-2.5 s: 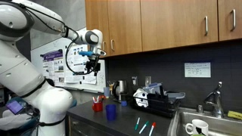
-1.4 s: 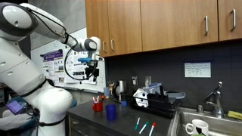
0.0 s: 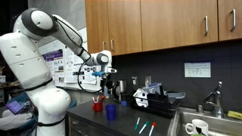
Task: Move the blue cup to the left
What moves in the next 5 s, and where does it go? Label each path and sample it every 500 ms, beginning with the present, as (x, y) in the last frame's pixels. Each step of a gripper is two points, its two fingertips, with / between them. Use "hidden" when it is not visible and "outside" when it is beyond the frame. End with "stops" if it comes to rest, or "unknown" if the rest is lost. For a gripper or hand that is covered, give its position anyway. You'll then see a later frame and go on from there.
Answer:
blue plastic cup: (111, 112) (111, 112) (111, 112) (111, 112) (111, 112) (110, 112) (109, 105) (107, 99) (102, 92) (96, 87) (92, 86)
gripper: (109, 94)/(103, 93) (109, 98)/(103, 96) (110, 102)/(104, 100) (109, 106)/(105, 104) (107, 108)/(106, 107) (107, 107)/(107, 107) (107, 101)/(106, 101) (104, 95)/(104, 95) (98, 89)/(98, 89) (93, 85)/(92, 85) (87, 84)/(87, 84)

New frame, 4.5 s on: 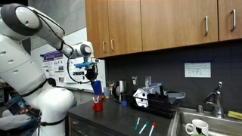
blue plastic cup: (97, 87) (92, 86) (88, 87) (84, 89) (81, 93) (81, 93) (81, 94) (82, 94) (82, 96) (83, 97) (85, 99)
gripper: (93, 85)/(93, 85) (88, 84)/(87, 84) (84, 86)/(83, 86) (80, 89)/(80, 89) (77, 91)/(77, 91) (77, 92)/(77, 92) (77, 92)/(77, 92) (78, 92)/(77, 93) (78, 93)/(78, 93) (80, 96)/(79, 96) (81, 97)/(81, 97)

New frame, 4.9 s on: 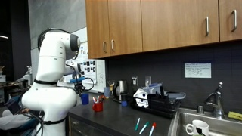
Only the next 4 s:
gripper: (81, 97)/(81, 97) (82, 98)/(81, 98) (82, 99)/(82, 99) (84, 99)/(79, 100) (86, 93)/(77, 95) (87, 89)/(78, 91) (92, 92)/(84, 94) (97, 95)/(90, 95) (97, 95)/(90, 95)

